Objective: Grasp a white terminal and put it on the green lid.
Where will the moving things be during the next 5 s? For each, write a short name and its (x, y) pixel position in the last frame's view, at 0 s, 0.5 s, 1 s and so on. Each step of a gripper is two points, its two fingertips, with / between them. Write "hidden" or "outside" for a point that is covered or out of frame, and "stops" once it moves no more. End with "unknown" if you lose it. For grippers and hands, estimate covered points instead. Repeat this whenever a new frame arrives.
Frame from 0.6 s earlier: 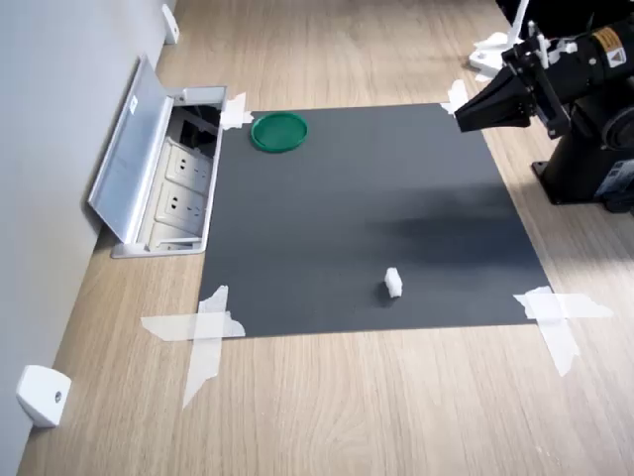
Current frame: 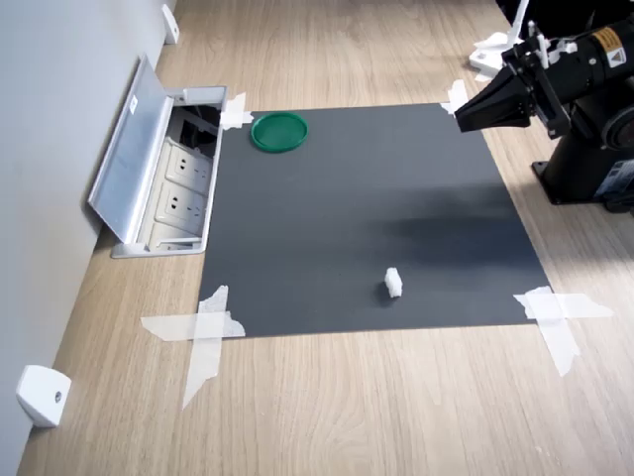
gripper: (459, 126)/(459, 126) (456, 87)/(456, 87) (396, 50)/(396, 50) (406, 86)/(406, 86) (401, 129)/(392, 127) (432, 194)/(351, 182) (449, 220)/(367, 220) (452, 240)/(384, 248) (428, 272)/(364, 281) (423, 280)/(360, 285) (431, 276)/(370, 282)

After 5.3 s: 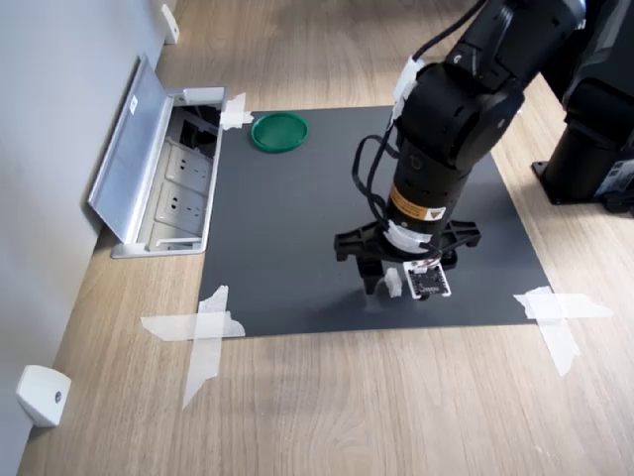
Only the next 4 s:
white terminal: (393, 283) (363, 239) (332, 196) (307, 159) (299, 145) (291, 130) (286, 122) stops
gripper: (418, 279)/(366, 283) (413, 282)/(375, 285) (387, 281)/(378, 280) (299, 124)/(292, 121) (289, 95)/(284, 91) (285, 124)/(280, 121) (295, 130)/(269, 112) (246, 4)/outside outside

